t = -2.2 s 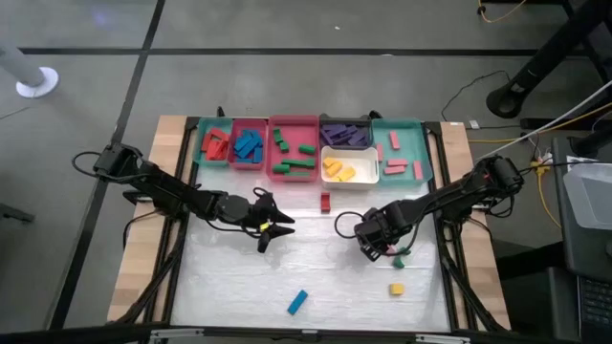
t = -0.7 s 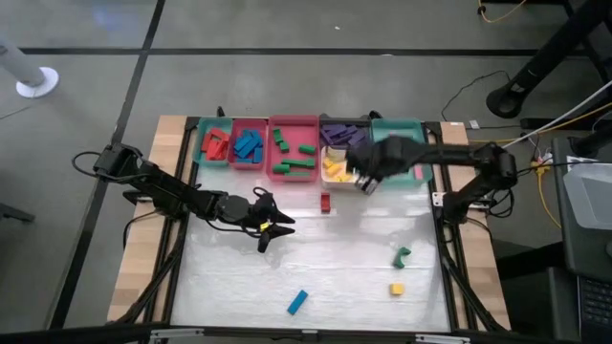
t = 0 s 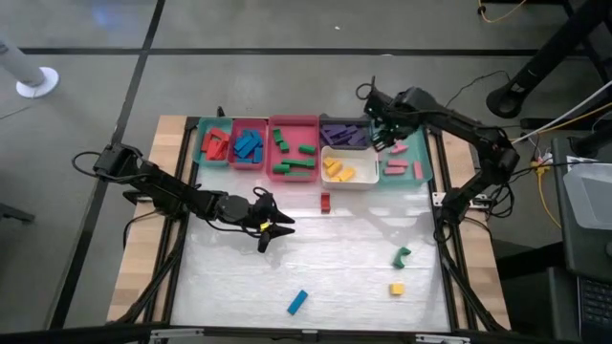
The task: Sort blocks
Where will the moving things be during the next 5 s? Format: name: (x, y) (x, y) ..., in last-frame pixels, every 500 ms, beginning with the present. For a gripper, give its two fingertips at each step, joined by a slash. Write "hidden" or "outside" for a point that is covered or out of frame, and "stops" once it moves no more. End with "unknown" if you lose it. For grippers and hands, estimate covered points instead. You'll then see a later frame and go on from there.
robot's left gripper: (295, 223)/(295, 231) (295, 222)/(295, 229) (295, 220)/(295, 227) (293, 224)/(293, 231) (292, 224)/(292, 231) (292, 224)/(292, 231) (292, 224)/(292, 231) (272, 209)/(272, 217) (251, 202)/(251, 210) (246, 203)/(246, 211) (246, 203)/(246, 211)
robot's right gripper: (391, 140)/(401, 135) (345, 169)/(356, 167) (325, 200)/(335, 197) (319, 206)/(329, 205) (320, 199)/(330, 197) (322, 202)/(332, 201) (323, 201)/(329, 201) (298, 193)/(299, 193) (300, 197)/(301, 196) (315, 204)/(321, 200) (314, 214)/(328, 207)

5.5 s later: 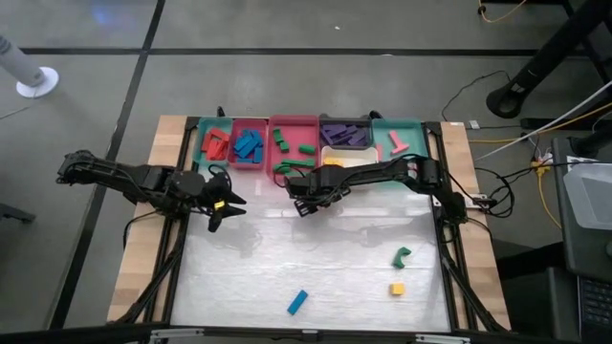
red block: hidden hidden hidden (308, 192) (306, 197) (298, 210) (269, 196) (244, 161) (238, 171) stops
robot's left gripper: (246, 203)/(246, 211) (246, 203)/(246, 211) (246, 203)/(246, 211) (246, 203)/(246, 211) (246, 203)/(246, 211) (246, 203)/(246, 211) (237, 197)/(236, 203) (231, 174)/(231, 179) (228, 162)/(230, 167) (233, 169)/(235, 175) (240, 174)/(241, 179)
robot's right gripper: (315, 206)/(328, 200) (300, 207)/(313, 204) (301, 192)/(314, 192) (304, 190)/(312, 190) (305, 196)/(310, 196) (303, 212)/(307, 212) (259, 201)/(260, 200) (245, 163)/(246, 163) (240, 171)/(240, 170) stops

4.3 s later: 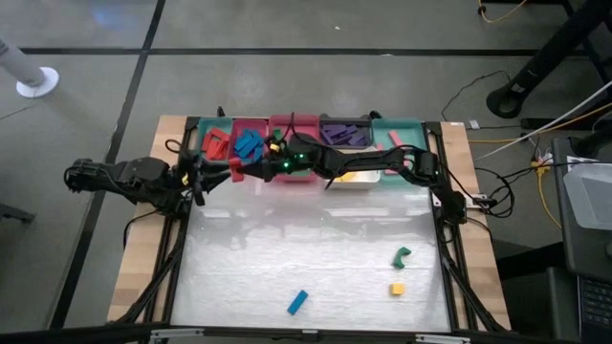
red block: (236, 170) (237, 173) (238, 176) (238, 179) (217, 162) (200, 149) (201, 146) (206, 141) (214, 136) stops
robot's left gripper: (230, 166)/(231, 173) (238, 172)/(241, 179) (240, 176)/(240, 177) (239, 177)/(239, 177) (224, 150)/(224, 150) (202, 151)/(203, 151) (200, 155)/(201, 155) (203, 138)/(204, 138) (214, 139)/(215, 138) (214, 140)/(220, 137) (235, 155)/(241, 155)
robot's right gripper: (237, 168)/(238, 168) (238, 170)/(238, 169) (238, 171)/(238, 170) (246, 182)/(248, 178) (258, 183)/(259, 181) (261, 238)/(260, 235) (267, 274)/(267, 268) (274, 288)/(275, 281) (290, 300)/(291, 292) (304, 311)/(304, 299) (305, 301)/(301, 288)

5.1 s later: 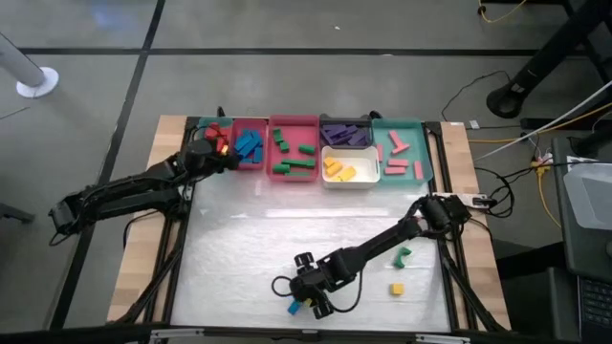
robot's left gripper: (237, 157)/(242, 156) (239, 160)/(245, 160) (239, 160)/(244, 160) (239, 160)/(244, 160) (238, 162)/(243, 162) (236, 165)/(242, 165) (236, 165)/(242, 165) (236, 165)/(242, 166) stops
robot's right gripper: (305, 299)/(301, 287) (307, 302)/(302, 290) (302, 300)/(296, 288) (302, 295)/(292, 286) (302, 294)/(291, 288) (298, 296)/(298, 282) (294, 306)/(306, 303) (290, 309)/(302, 310) (296, 302)/(308, 303) (302, 275)/(314, 277) (293, 254)/(305, 255)

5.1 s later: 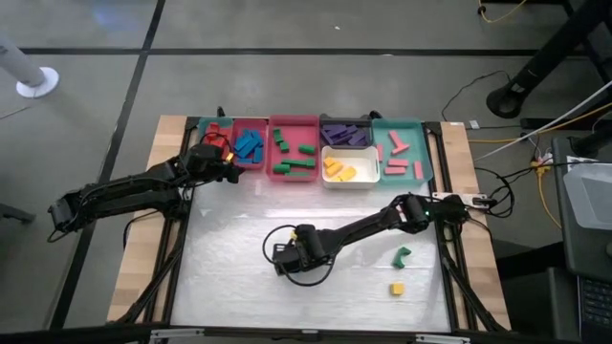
robot's left gripper: (239, 169)/(244, 170) (239, 169)/(244, 170) (238, 169)/(244, 171) (241, 171)/(246, 173) (243, 158)/(245, 161) (226, 147)/(226, 150) (227, 153)/(228, 155) stops
robot's right gripper: (292, 254)/(304, 255) (286, 256)/(297, 256) (291, 255)/(299, 256) (280, 240)/(283, 240) (243, 189)/(246, 189) (251, 136)/(254, 137) (249, 125)/(257, 127) (281, 137)/(287, 132) (340, 208)/(352, 203) (371, 251)/(385, 249) (392, 261)/(405, 261)

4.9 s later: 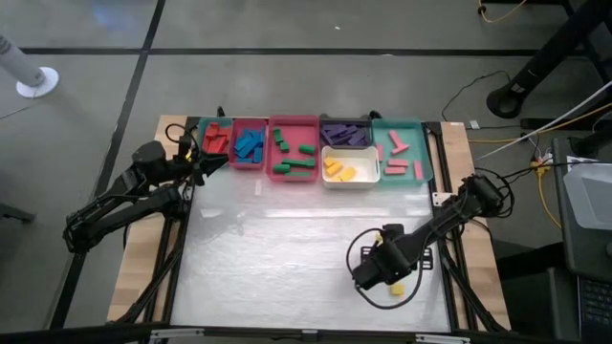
green arch block: hidden hidden hidden hidden hidden (290, 176) (285, 149) (282, 150) stops
robot's left gripper: (228, 156)/(229, 159) (229, 157)/(230, 160) (230, 186)/(228, 189) (230, 188)/(230, 188) (245, 197)/(245, 197) (251, 193)/(251, 193) (246, 184)/(246, 184) (236, 184)/(236, 184) (240, 206)/(240, 206) (242, 201)/(242, 201) (242, 201)/(242, 201)
robot's right gripper: (390, 259)/(404, 260) (392, 262)/(405, 263) (394, 260)/(406, 261) (392, 262)/(399, 262) (346, 234)/(351, 235) (302, 172)/(307, 172) (294, 149)/(300, 150) (286, 148)/(293, 149) (287, 166)/(294, 165) (312, 245)/(320, 246) (368, 289)/(378, 291)

